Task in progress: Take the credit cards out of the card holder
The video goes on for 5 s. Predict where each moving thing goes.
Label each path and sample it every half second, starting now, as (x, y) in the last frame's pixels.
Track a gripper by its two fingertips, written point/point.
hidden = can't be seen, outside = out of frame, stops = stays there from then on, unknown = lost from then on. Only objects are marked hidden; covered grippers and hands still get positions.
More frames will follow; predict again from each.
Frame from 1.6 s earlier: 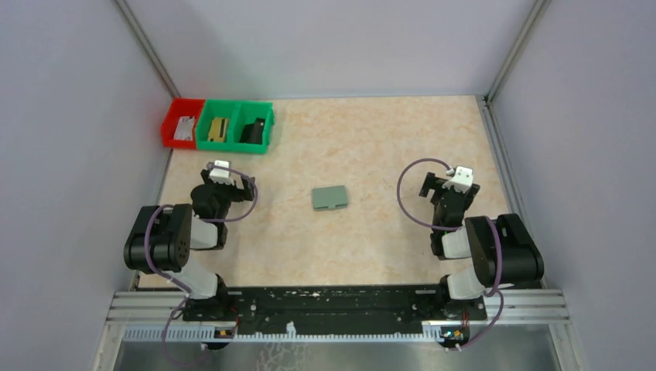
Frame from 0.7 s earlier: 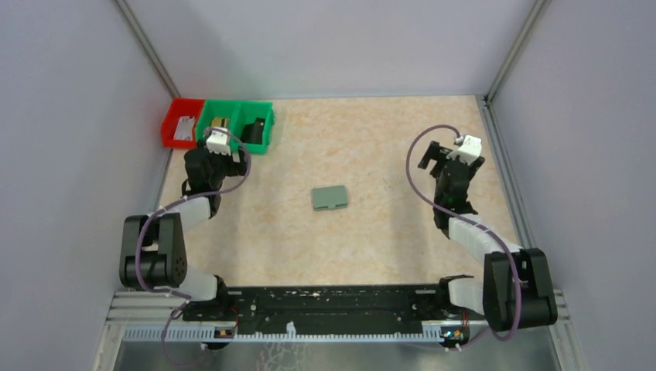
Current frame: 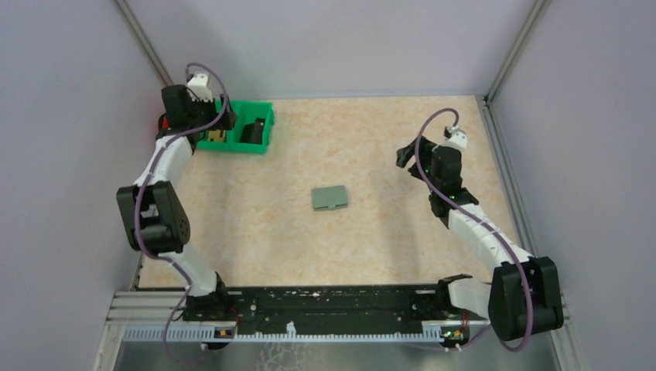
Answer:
red and green three-bin tray: (218, 126) (218, 126) (218, 126) (219, 126) (248, 131) (274, 138) (281, 141) (288, 144) (306, 150) (323, 156) (332, 159)
robot's left gripper: (211, 114)/(236, 116) (221, 122)/(238, 121) (225, 121)/(238, 120) (231, 125)/(239, 124) (260, 131)/(265, 131) (289, 147)/(304, 143) (260, 132)/(279, 128) (258, 159)/(272, 157) (261, 165)/(274, 164) stops
robot's right gripper: (399, 151)/(421, 161) (371, 162)/(393, 165) (364, 164)/(386, 166) (365, 166)/(387, 168) (364, 165)/(385, 166) (347, 157)/(367, 158) (327, 144)/(342, 144) (333, 145)/(336, 145) (371, 162)/(372, 162) (390, 167)/(392, 167) (387, 158)/(389, 158)

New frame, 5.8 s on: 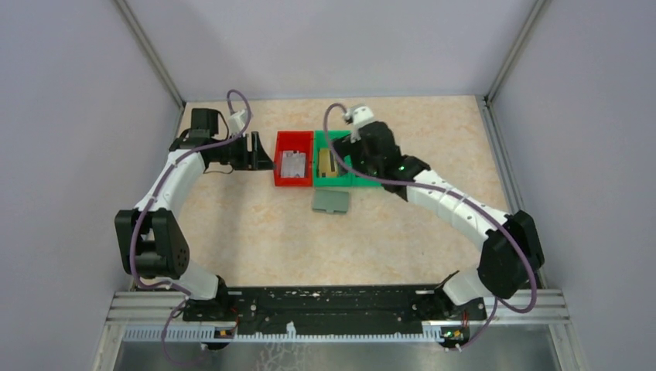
grey-green card holder: (331, 202) (331, 202) (331, 202) (331, 202) hidden (309, 202) (297, 186) (285, 169) stops
robot's left gripper: (263, 166)/(276, 166) (250, 160)/(264, 159) (248, 155)/(262, 154) (248, 152)/(261, 150) (247, 151)/(260, 149) (252, 153)/(263, 155) (271, 176)/(273, 191) (274, 175)/(270, 188) (278, 175)/(273, 183) (278, 175)/(278, 176) (280, 173)/(279, 174)
robot's right gripper: (338, 158)/(363, 147) (314, 214)/(329, 191) (313, 219)/(326, 196) (314, 213)/(324, 195) (315, 203)/(317, 199) (304, 201)/(305, 200) (296, 162)/(297, 161) (289, 150)/(289, 149) (288, 147)/(288, 147) (287, 151)/(284, 149) (286, 157)/(286, 153)

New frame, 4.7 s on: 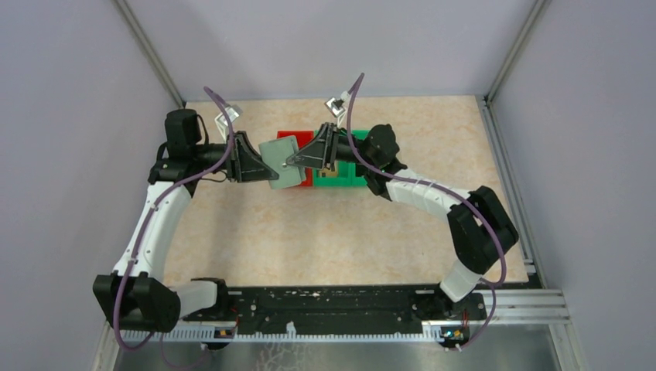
robot's left gripper: (279, 173)/(278, 174) (280, 175)/(279, 176) (280, 172)/(278, 182) (278, 168)/(276, 172) (277, 166)/(276, 168) (277, 161)/(277, 161) (271, 158)/(273, 158) stops
robot's right gripper: (287, 160)/(287, 158) (286, 157)/(287, 155) (285, 156)/(285, 156) (289, 162)/(289, 162) (288, 164)/(288, 164) (285, 152)/(301, 147) (272, 172)/(293, 160) (276, 167)/(288, 159) (282, 161)/(285, 159) stops

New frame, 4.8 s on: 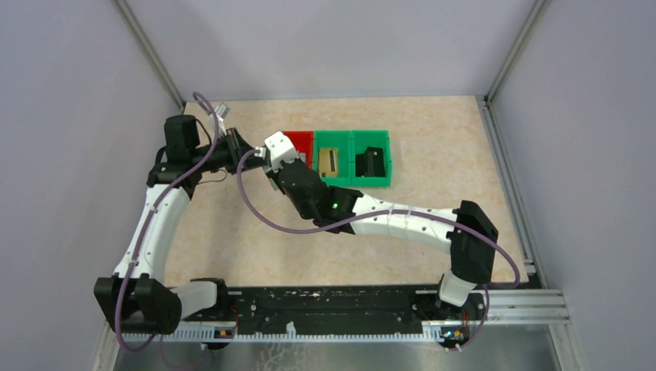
robot's left gripper: (269, 160)/(271, 159) (269, 158)/(270, 157) (267, 155)/(268, 154) (270, 157)/(271, 157) (269, 154)/(269, 155) (269, 154)/(269, 155) (268, 154)/(268, 154) (268, 153)/(268, 154) (268, 152)/(268, 152) (268, 155)/(270, 160) (269, 171)/(271, 180)
robot's right gripper: (281, 162)/(282, 161) (283, 159)/(284, 159) (306, 148)/(307, 148) (313, 142)/(332, 138) (306, 180)/(315, 175) (303, 164)/(307, 162) (294, 154)/(299, 153) (290, 149)/(290, 149) (294, 144)/(294, 144) (292, 146)/(292, 146) (287, 152)/(287, 152)

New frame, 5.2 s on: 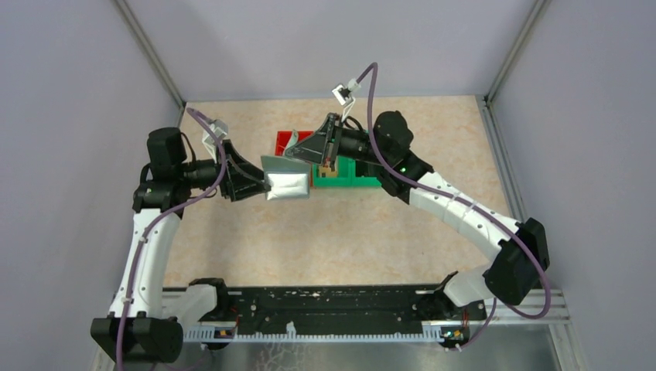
robot's left gripper: (268, 175)/(270, 186) (266, 177)/(267, 180) (266, 179)/(266, 179) (266, 174)/(266, 174) (265, 165)/(265, 165) (265, 162)/(265, 162) stops
robot's right gripper: (286, 150)/(286, 150) (273, 158)/(273, 158) (271, 157)/(273, 156) (283, 148)/(290, 143) (304, 174)/(309, 164) (307, 183)/(308, 173) (308, 183)/(308, 174) (309, 185)/(309, 175) (305, 178)/(306, 170) (289, 173)/(287, 165) (282, 170)/(281, 169)

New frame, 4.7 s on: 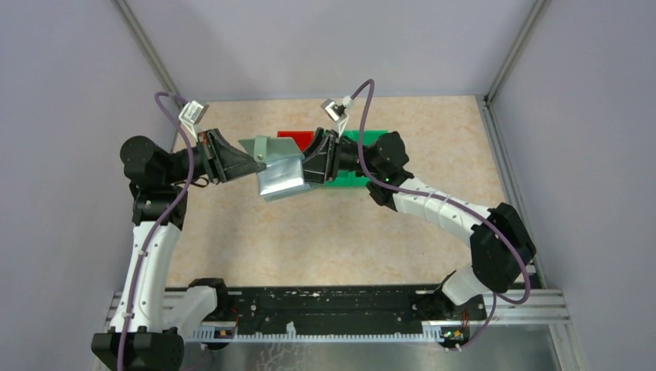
grey-green card holder: (278, 167) (280, 178) (280, 182) (279, 183) (274, 179) (272, 172) (276, 181) (277, 192) (272, 184) (270, 164) (270, 157)
robot's left gripper: (265, 163)/(265, 163) (260, 156)/(262, 177) (254, 162)/(263, 200) (251, 160)/(263, 194) (256, 167)/(259, 173) (256, 161)/(256, 161) (261, 173)/(261, 173) (264, 188)/(264, 188) (261, 168)/(265, 192) (258, 166)/(265, 186) (263, 171)/(263, 185)
robot's right gripper: (283, 175)/(281, 170) (282, 172)/(282, 171) (281, 174)/(281, 173) (277, 174)/(277, 174) (274, 177)/(274, 176) (293, 177)/(292, 171) (303, 176)/(300, 157) (280, 182)/(279, 174) (270, 173)/(270, 172) (278, 148)/(278, 148) (289, 145)/(289, 144)

